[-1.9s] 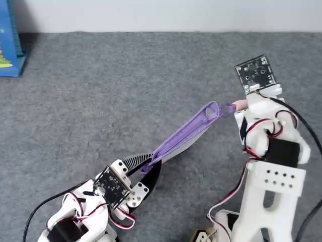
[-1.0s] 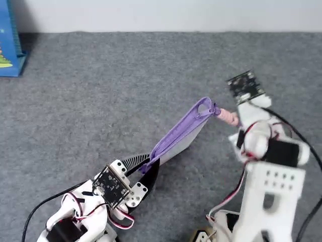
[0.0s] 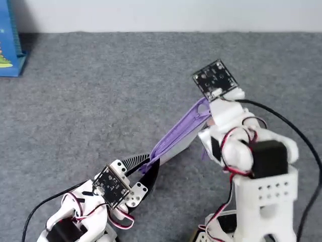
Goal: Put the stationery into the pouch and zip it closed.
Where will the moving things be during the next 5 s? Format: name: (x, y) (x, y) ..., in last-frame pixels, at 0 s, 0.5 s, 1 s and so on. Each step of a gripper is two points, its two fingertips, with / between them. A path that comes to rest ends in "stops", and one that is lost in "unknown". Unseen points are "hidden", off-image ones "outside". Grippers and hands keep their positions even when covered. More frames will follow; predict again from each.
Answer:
translucent purple zipper pouch: (180, 135) (178, 134) (177, 134) (176, 133) (177, 133) (177, 133) (179, 139) (177, 140) (168, 137) (158, 135) (149, 133)
left gripper: (155, 154)/(160, 158) (155, 154)/(159, 158) (155, 154)/(160, 158) (154, 153)/(159, 157) (155, 154)/(159, 158) (155, 154)/(159, 158) (157, 144)/(176, 157) (162, 146)/(168, 152) (152, 145)/(158, 151) (142, 144)/(148, 149) (133, 143)/(138, 147)
right gripper: (211, 124)/(226, 116) (210, 118)/(219, 112) (209, 116)/(215, 111) (204, 112)/(212, 108) (216, 111)/(227, 106) (232, 115)/(246, 108) (221, 128)/(235, 119) (221, 135)/(237, 126) (208, 137)/(224, 126) (195, 139)/(211, 127) (182, 141)/(198, 127)

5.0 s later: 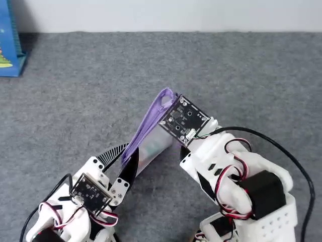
translucent purple zipper pouch: (149, 133) (146, 138) (145, 142) (146, 145) (144, 147) (142, 148) (140, 147) (132, 148) (128, 149) (129, 145) (130, 120)
left gripper: (133, 143)/(138, 147) (130, 147)/(136, 152) (130, 151)/(136, 156) (133, 154)/(139, 159) (133, 153)/(138, 158) (132, 153)/(137, 158) (133, 156)/(138, 161) (132, 158)/(137, 163) (132, 159)/(137, 164) (135, 154)/(140, 159) (129, 121)/(137, 127)
right gripper: (182, 141)/(198, 127) (177, 142)/(192, 126) (175, 138)/(191, 119) (176, 129)/(196, 105) (173, 125)/(191, 104) (170, 121)/(187, 103) (164, 115)/(178, 101) (155, 116)/(166, 103) (150, 120)/(159, 105) (152, 121)/(160, 106) (173, 122)/(184, 113)

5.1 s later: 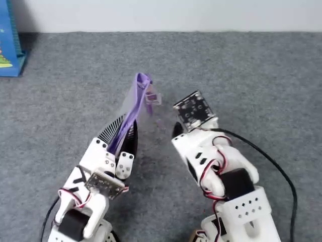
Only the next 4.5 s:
translucent purple zipper pouch: (130, 114) (122, 105) (108, 107) stops
left gripper: (128, 113)/(136, 119) (87, 105)/(115, 109) (73, 115)/(97, 114) (77, 128)/(81, 128) (88, 142)/(93, 143) (95, 145)/(99, 146) (102, 148)/(106, 149) (105, 156)/(109, 157) (105, 162)/(109, 163) (105, 162)/(109, 163)
right gripper: (178, 122)/(190, 114) (208, 125)/(215, 123) (209, 138)/(215, 136) (211, 141)/(217, 141) (208, 146)/(213, 145) (206, 153)/(211, 153) (205, 160)/(209, 160) (204, 169)/(208, 169) (203, 175)/(208, 175) (203, 175)/(208, 175)

